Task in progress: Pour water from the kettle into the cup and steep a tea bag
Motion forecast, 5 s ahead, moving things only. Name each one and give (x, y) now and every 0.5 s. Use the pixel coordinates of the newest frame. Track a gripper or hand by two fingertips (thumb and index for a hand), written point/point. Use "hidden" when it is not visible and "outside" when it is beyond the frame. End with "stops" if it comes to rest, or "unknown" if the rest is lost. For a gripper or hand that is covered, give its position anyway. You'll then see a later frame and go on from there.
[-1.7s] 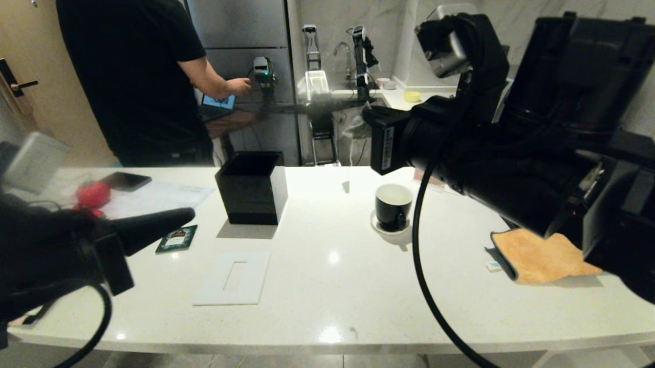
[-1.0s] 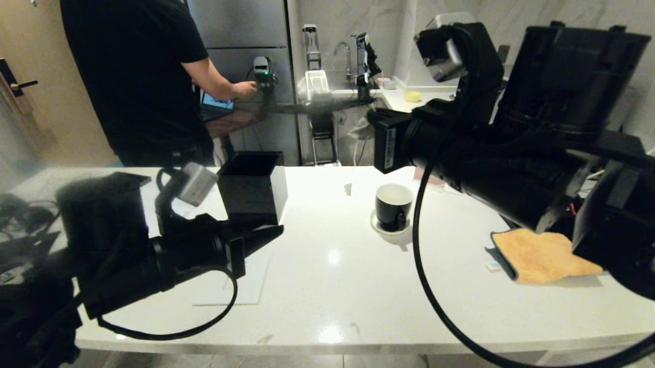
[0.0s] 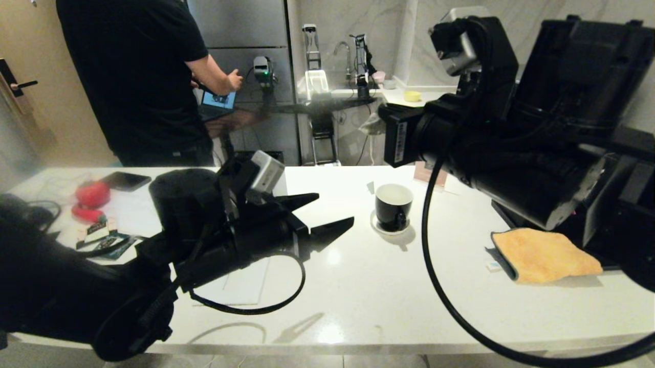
pyramid tea bag with green tag: (372, 126) (378, 127) (384, 128) (391, 136) (398, 143) (401, 145) (401, 145) (404, 146) (409, 148) (419, 154) (437, 176)
human hand on the right: (236, 71)/(242, 77) (239, 80)/(244, 85) (242, 90)/(246, 94) (245, 94)/(249, 97) (245, 94)/(249, 97) (241, 86)/(245, 90) (237, 75)/(241, 79) (241, 80)/(245, 84) (248, 90)/(253, 94) (253, 96)/(259, 102) (254, 95)/(259, 101)
robot's left gripper: (319, 194)/(357, 215) (343, 186)/(384, 211) (352, 188)/(393, 215) (356, 183)/(397, 209) (367, 184)/(409, 211) (374, 186)/(417, 215) (383, 188)/(409, 206) (394, 199)/(395, 200) (393, 198)/(394, 199) (391, 198)/(392, 199) (388, 203)/(390, 204)
robot's right gripper: (383, 110)/(385, 109) (391, 113)/(393, 112) (395, 111)/(397, 111) (399, 120)/(401, 120) (407, 127)/(409, 126) (410, 129)/(412, 128) (409, 130)/(412, 130) (409, 133)/(411, 132) (409, 138)/(411, 137) (433, 136)/(435, 135) (446, 165)/(448, 165)

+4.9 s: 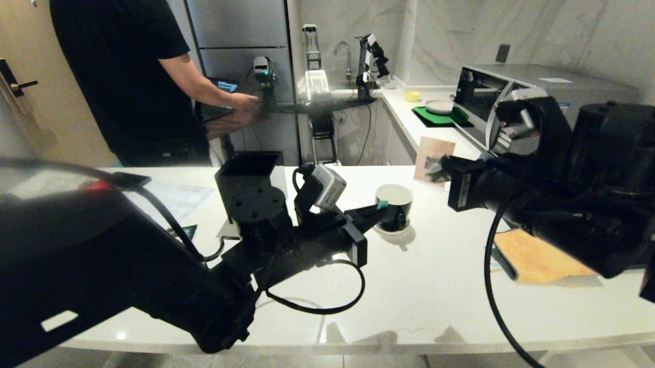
pyramid tea bag with green tag: (437, 174) (437, 193) (425, 237) (407, 257) (361, 260) (391, 263) (410, 269) (397, 275) (373, 282) stops
human hand on the right: (255, 97)/(260, 102) (249, 85)/(254, 90) (237, 77)/(242, 83) (235, 82)/(239, 88) (241, 90)/(245, 96) (246, 91)/(249, 97) (239, 82)/(243, 89) (232, 71)/(237, 76) (230, 59)/(235, 65) (231, 53)/(237, 58) (237, 54)/(243, 59)
robot's left gripper: (389, 203)/(390, 204) (389, 203)/(390, 203) (389, 203)/(390, 204) (387, 205)/(388, 206) (387, 209)/(388, 210) (391, 214)/(392, 215) (391, 217)/(392, 218) (387, 231)/(388, 232) (387, 237)/(388, 238) stops
robot's right gripper: (446, 161)/(448, 160) (446, 183)/(447, 183) (439, 195)/(452, 192) (430, 204)/(470, 194) (430, 189)/(481, 179) (467, 200)/(511, 193) (547, 200)/(549, 200) (623, 252)/(624, 252) outside outside outside

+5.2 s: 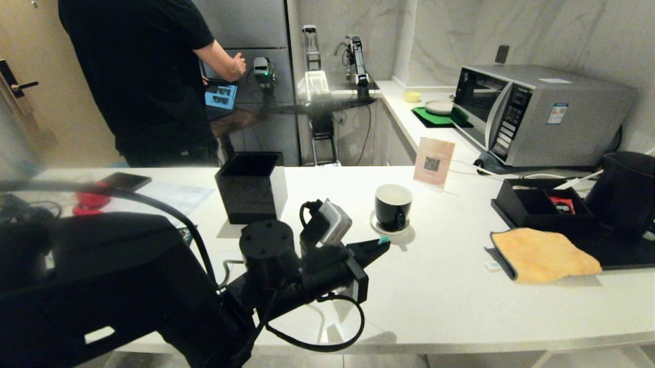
pyramid tea bag with green tag: (355, 288) (394, 283) (391, 265) (358, 243) (360, 212) (404, 186) (399, 189) (393, 195) (391, 202) (403, 206) (412, 195)
human hand on the right: (238, 54)/(245, 59) (238, 53)/(244, 58) (237, 56)/(243, 61) (234, 55)/(240, 60) (226, 59)/(232, 63) (211, 69)/(215, 75) (207, 82)/(212, 89) (204, 90)/(209, 97) (202, 102)/(207, 107) (201, 149)/(207, 153) (201, 160)/(207, 166)
robot's left gripper: (389, 238)/(390, 239) (390, 232)/(391, 233) (381, 215)/(382, 215) (384, 184)/(386, 184) (397, 152)/(398, 152) (409, 118)/(411, 119) (417, 119)/(418, 119) (416, 138)/(417, 138) (416, 150)/(417, 150) (414, 153)/(415, 153) (409, 143)/(410, 144)

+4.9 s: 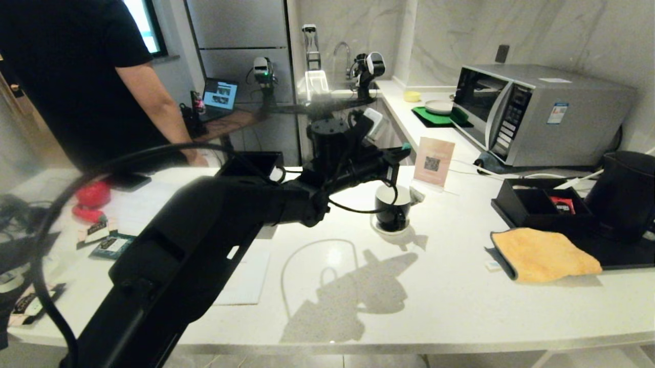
pyramid tea bag with green tag: (416, 195) (390, 191) (384, 192) (389, 200) hidden hidden (390, 198) (389, 193) (390, 189) hidden hidden
human hand on the right: (201, 159)/(207, 166) (201, 160)/(207, 166) (201, 160)/(207, 166) (200, 158)/(206, 163) (200, 159)/(207, 162) (204, 123)/(209, 127) (206, 103)/(210, 109) (207, 105)/(211, 110) (209, 98)/(212, 102) (220, 82)/(225, 86) (231, 73)/(236, 77)
robot's left gripper: (410, 145)/(411, 145) (406, 137)/(406, 137) (402, 137)/(402, 137) (405, 150)/(406, 151) (408, 160)/(409, 160) (409, 168)/(410, 168) (407, 157)/(408, 157) (403, 135)/(404, 135) (402, 134)/(403, 135) (408, 156)/(409, 156) (412, 168)/(413, 169)

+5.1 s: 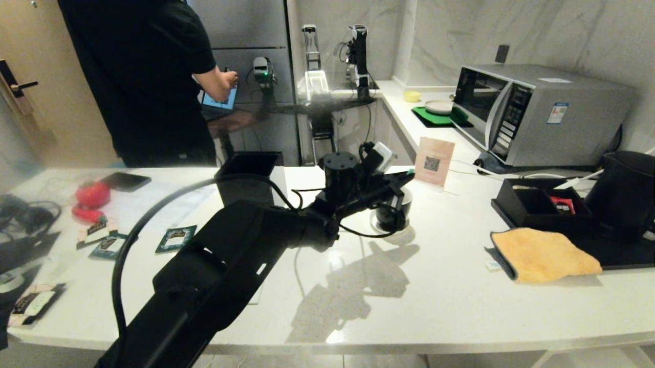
pyramid tea bag with green tag: hidden (393, 201) (394, 197) (394, 191) (394, 192) (395, 199) hidden hidden (395, 200) (395, 195) (394, 186)
human hand on the right: (232, 73)/(237, 77) (237, 72)/(243, 76) (239, 71)/(245, 74) (240, 68)/(246, 72) (241, 68)/(246, 73) (241, 71)/(247, 77) (247, 75)/(252, 82) (252, 83)/(256, 89) (252, 90)/(256, 98) (252, 100)/(256, 106) (253, 100)/(257, 106)
robot's left gripper: (412, 168)/(413, 169) (412, 157)/(413, 158) (413, 141)/(413, 142) (413, 129)/(414, 130) (412, 130)/(413, 130) (416, 147)/(417, 147) (413, 157)/(414, 157) (412, 159)/(413, 160) (412, 151)/(413, 151) (414, 136)/(415, 136) (413, 125)/(414, 126)

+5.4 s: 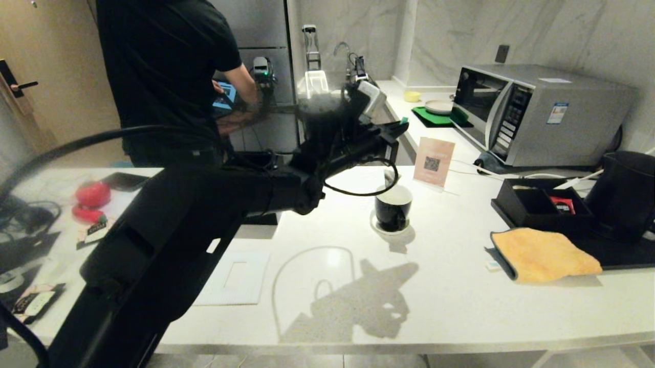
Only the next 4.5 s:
pyramid tea bag with green tag: (391, 178) (376, 157) (347, 144) (297, 127) (273, 130) (261, 142) (252, 154) (250, 166) (251, 171) hidden
human hand on the right: (254, 100)/(258, 106) (251, 94)/(254, 100) (242, 87)/(246, 92) outside (244, 63)/(251, 72) (244, 65)/(252, 73) (244, 64)/(251, 73) (238, 63)/(244, 72) (234, 68)/(239, 76) (242, 78)/(245, 85)
robot's left gripper: (406, 117)/(407, 118) (391, 98)/(392, 99) (356, 77)/(357, 77) (300, 55)/(301, 55) (266, 64)/(267, 64) (255, 84)/(256, 84) (243, 93)/(244, 93) (242, 112)/(243, 112) (245, 122)/(246, 122) (248, 131)/(248, 132)

